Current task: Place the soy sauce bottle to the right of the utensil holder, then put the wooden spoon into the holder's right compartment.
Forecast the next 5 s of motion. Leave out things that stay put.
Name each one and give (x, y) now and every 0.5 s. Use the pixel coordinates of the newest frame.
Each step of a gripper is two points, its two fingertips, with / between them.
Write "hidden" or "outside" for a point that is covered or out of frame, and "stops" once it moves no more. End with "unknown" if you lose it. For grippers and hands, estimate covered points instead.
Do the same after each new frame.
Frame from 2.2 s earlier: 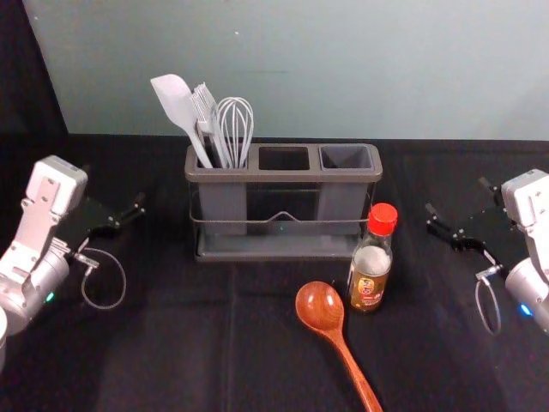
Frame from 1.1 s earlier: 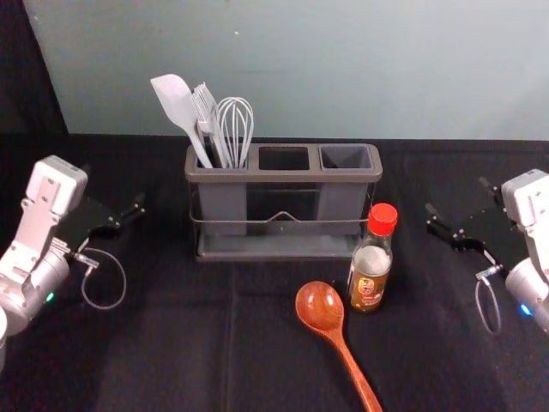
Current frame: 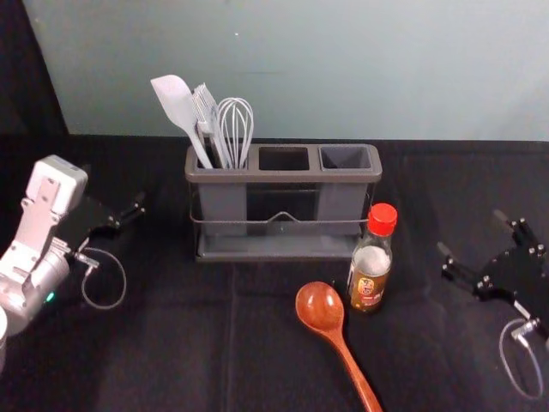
soy sauce bottle with red cap: (371, 261) (371, 261) (371, 261) (371, 261) (374, 260) (377, 259) (380, 258) (413, 244) (430, 224) (423, 209) (406, 198)
robot's right gripper: (440, 251)/(492, 218) (417, 279)/(464, 237) (386, 272)/(430, 230) (363, 240)/(407, 203) (353, 230)/(396, 197) (354, 226)/(387, 200) (369, 221)/(385, 208) (407, 207)/(424, 192) (435, 187)/(450, 173) (419, 171)/(433, 158) (401, 157)/(416, 147)

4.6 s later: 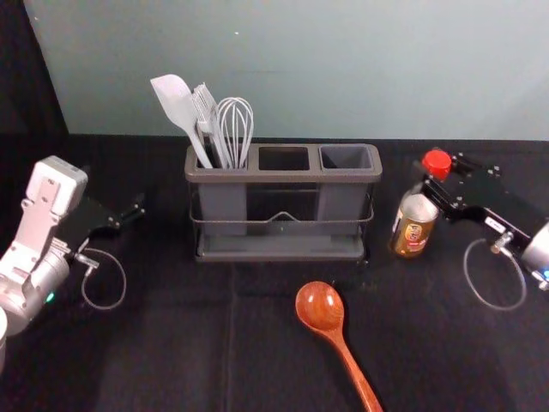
soy sauce bottle with red cap: (419, 207) (405, 196) (398, 190) (397, 192) (396, 194) stops
robot's right gripper: (414, 168)/(429, 156) (399, 155)/(414, 144) (390, 151)/(406, 141) (388, 155)/(403, 145) (380, 156)/(411, 136) (387, 148)/(430, 119) (402, 161)/(447, 129) (395, 217)/(440, 178) (374, 261)/(418, 217) (375, 260)/(419, 216) (356, 275)/(399, 241)

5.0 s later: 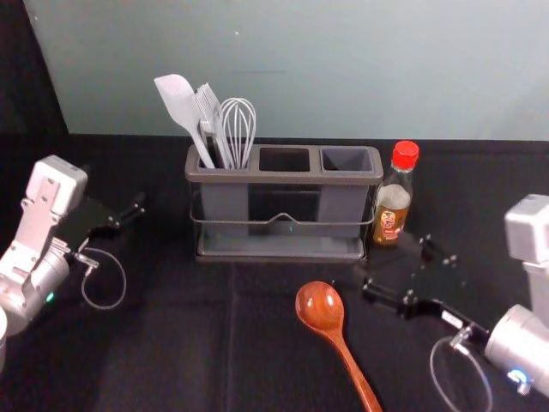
wooden spoon: (336, 340) (336, 340) (336, 340) (336, 340) (336, 340) (336, 340) (336, 340) (338, 338) (341, 334) (360, 317) (374, 306)
robot's right gripper: (356, 275)/(399, 241) (328, 330)/(371, 298) (302, 320)/(349, 290) (293, 317)/(340, 289) (291, 317)/(338, 291) (292, 317)/(338, 291) (290, 321)/(336, 294) (293, 321)/(332, 299) (298, 310)/(338, 288) (314, 278)/(358, 254) (330, 264)/(373, 241)

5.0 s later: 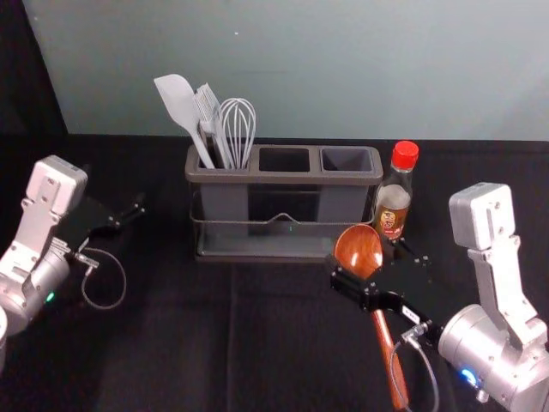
wooden spoon: (374, 306) (393, 257) (412, 209) (431, 161) (415, 112) (397, 79) (382, 63) (372, 66) (364, 94) (356, 119) (348, 141)
robot's right gripper: (330, 264)/(373, 241) (329, 264)/(373, 241) (353, 202)/(404, 180) (404, 113)/(464, 92) (389, 62)/(450, 38) (367, 35)/(425, 12) (354, 11)/outside (348, 22)/(400, 4) (339, 47)/(389, 32) (332, 73)/(379, 57) (326, 96)/(372, 81)

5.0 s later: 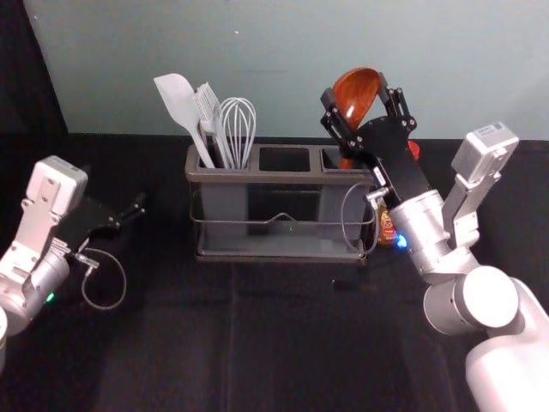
wooden spoon: (348, 141) (344, 156) (358, 159) stops
robot's right gripper: (326, 96)/(372, 81) (322, 104)/(377, 85) (325, 74)/(384, 53) (345, 87)/(407, 64) (389, 167)/(453, 140) (477, 162)/(547, 146) (471, 165)/(538, 149) (451, 174)/(510, 157) (427, 182)/(481, 162) stops

